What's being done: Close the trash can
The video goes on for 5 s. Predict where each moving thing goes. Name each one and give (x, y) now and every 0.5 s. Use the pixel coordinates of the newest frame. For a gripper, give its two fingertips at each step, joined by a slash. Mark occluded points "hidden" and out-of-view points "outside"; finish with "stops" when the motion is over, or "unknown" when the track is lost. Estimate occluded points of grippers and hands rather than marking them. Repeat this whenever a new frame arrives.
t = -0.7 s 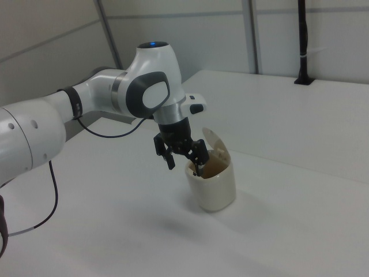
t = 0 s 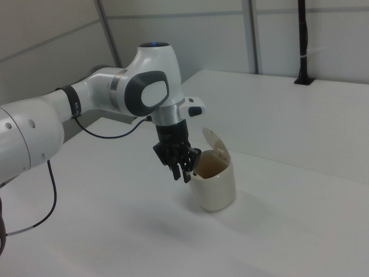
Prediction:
cream trash can lid: (216, 144) (216, 144) (216, 144) (216, 145) (215, 145) (213, 151) (210, 159) (209, 163) stops
gripper: (189, 181)/(179, 179) (187, 174)/(187, 174) (202, 132)/(202, 132) (219, 122)/(219, 122) (217, 128)/(217, 128) (205, 146)/(205, 146) (200, 162)/(199, 161) (199, 171)/(199, 171) (199, 171)/(198, 171) (197, 157)/(195, 156) (199, 168)/(183, 164)

